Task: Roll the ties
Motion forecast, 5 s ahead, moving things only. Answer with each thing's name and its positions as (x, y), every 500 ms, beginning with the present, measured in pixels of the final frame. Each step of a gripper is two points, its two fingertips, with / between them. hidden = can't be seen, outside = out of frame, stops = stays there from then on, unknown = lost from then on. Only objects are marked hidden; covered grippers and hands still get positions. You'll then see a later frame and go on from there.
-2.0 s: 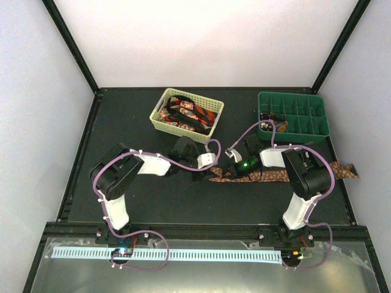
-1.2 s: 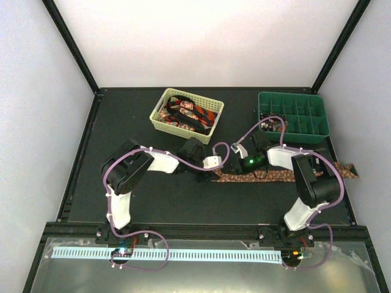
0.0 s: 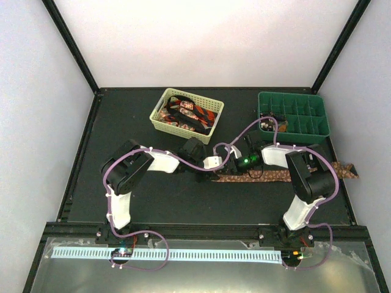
left gripper: (219, 175)/(219, 178) (211, 170)/(208, 182) (211, 167)/(209, 175) (214, 173)/(214, 185) (217, 175)/(217, 180) (219, 175)/(219, 179) (217, 175)/(217, 180) (217, 174)/(217, 179) (221, 172)/(221, 177) (226, 172)/(226, 176) (225, 173)/(225, 177)
right gripper: (223, 171)/(225, 175) (222, 171)/(224, 174) (224, 174)/(227, 178) (224, 174)/(227, 178) (228, 172)/(231, 176) (228, 172)/(231, 176) (226, 173)/(229, 177) (225, 174)/(227, 178) (226, 174)/(228, 177) (229, 173)/(231, 177) (234, 171)/(237, 175)

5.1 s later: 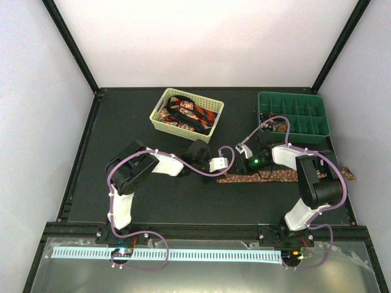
brown floral tie: (288, 176) (288, 176) (287, 176) (287, 176) (286, 176) (284, 176) (280, 176) stops
left gripper: (225, 173)/(225, 177) (226, 173)/(226, 177) (219, 170)/(216, 182) (220, 170)/(219, 180) (223, 173)/(222, 180) (223, 175)/(223, 179) (215, 175)/(214, 179) (215, 174)/(216, 179) (216, 172)/(217, 180) (214, 170)/(215, 182) (212, 169)/(213, 182)
right gripper: (236, 171)/(238, 175) (229, 172)/(231, 175) (225, 172)/(227, 176) (226, 172)/(228, 176) (229, 172)/(231, 176) (229, 173)/(231, 177) (223, 174)/(226, 178) stops

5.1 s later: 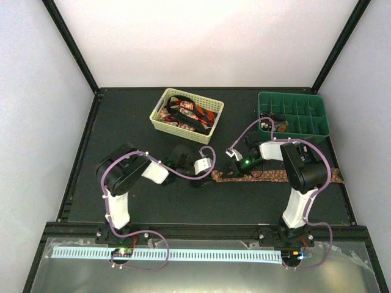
left gripper: (212, 169)/(212, 182) (218, 168)/(221, 179) (221, 171)/(223, 178) (223, 174)/(223, 179) (223, 175)/(224, 179) (221, 173)/(222, 179) (218, 169)/(217, 181) (225, 172)/(224, 183) (219, 174)/(219, 182) stops
right gripper: (222, 175)/(225, 178) (224, 175)/(226, 178) (225, 175)/(227, 178) (232, 172)/(235, 175) (232, 170)/(235, 173) (226, 171)/(227, 175) (227, 172)/(229, 176) (229, 173)/(231, 177) (228, 174)/(230, 178) (224, 176)/(227, 179) (227, 172)/(230, 176)

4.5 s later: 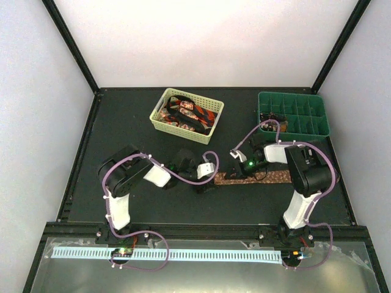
right gripper: (224, 176)/(227, 179) (227, 172)/(230, 176) (230, 169)/(233, 173) (226, 172)/(229, 176) (226, 175)/(228, 178) (229, 174)/(231, 178) (229, 172)/(232, 176) (229, 171)/(233, 175) (226, 174)/(229, 177) (224, 177)/(226, 180) (225, 178)/(228, 181)

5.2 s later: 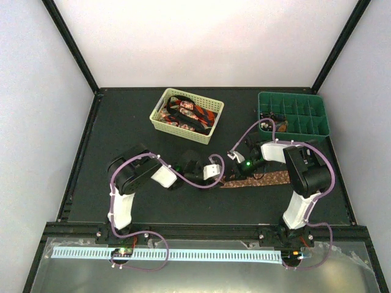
left gripper: (223, 177)/(222, 184) (221, 177)/(220, 183) (220, 178)/(219, 183) (219, 176)/(217, 185) (219, 175)/(217, 187) (225, 177)/(224, 183) (219, 176)/(218, 183) (215, 174)/(215, 185) (218, 175)/(218, 185) (219, 178)/(219, 184) (220, 178)/(219, 183)

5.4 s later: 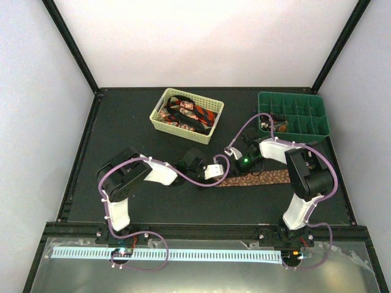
left gripper: (220, 178)/(219, 183) (219, 177)/(218, 184) (215, 172)/(215, 187) (217, 171)/(219, 186) (218, 172)/(220, 185) (219, 175)/(219, 184) (218, 176)/(219, 184) (218, 177)/(218, 184) (220, 176)/(221, 186) (224, 174)/(225, 188) (225, 173)/(227, 187)
right gripper: (227, 173)/(230, 177) (224, 177)/(226, 180) (224, 177)/(227, 181) (224, 177)/(227, 181) (228, 175)/(231, 179) (234, 170)/(240, 175) (228, 175)/(233, 180) (225, 176)/(228, 180) (225, 177)/(228, 181) (226, 177)/(229, 181) (229, 176)/(232, 180)

